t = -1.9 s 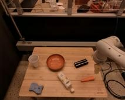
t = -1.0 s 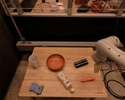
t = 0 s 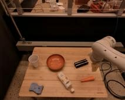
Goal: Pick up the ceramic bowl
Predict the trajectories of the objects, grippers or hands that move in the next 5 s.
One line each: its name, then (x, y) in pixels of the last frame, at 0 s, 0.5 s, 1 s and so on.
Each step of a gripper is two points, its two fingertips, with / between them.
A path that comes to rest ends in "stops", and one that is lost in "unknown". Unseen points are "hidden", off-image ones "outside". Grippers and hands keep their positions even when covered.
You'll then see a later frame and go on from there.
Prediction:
robot's right gripper: (95, 71)/(90, 57) (94, 70)/(88, 56) (93, 70)/(86, 56) (92, 69)/(84, 55) (91, 68)/(82, 55) (89, 67)/(79, 55) (87, 66)/(77, 55) (84, 65)/(74, 55) (81, 63)/(70, 55) (79, 63)/(68, 55) (76, 62)/(65, 55)

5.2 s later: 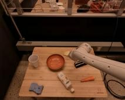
robot's right gripper: (76, 62)/(65, 55) (74, 62)/(63, 56) (73, 63)/(61, 58) (71, 63)/(60, 59) (70, 64)/(59, 61) (69, 65)/(58, 62) (69, 66)/(58, 63) (68, 66)/(58, 64) (66, 66)/(60, 65) (64, 66)/(62, 66) (65, 65)/(64, 65)

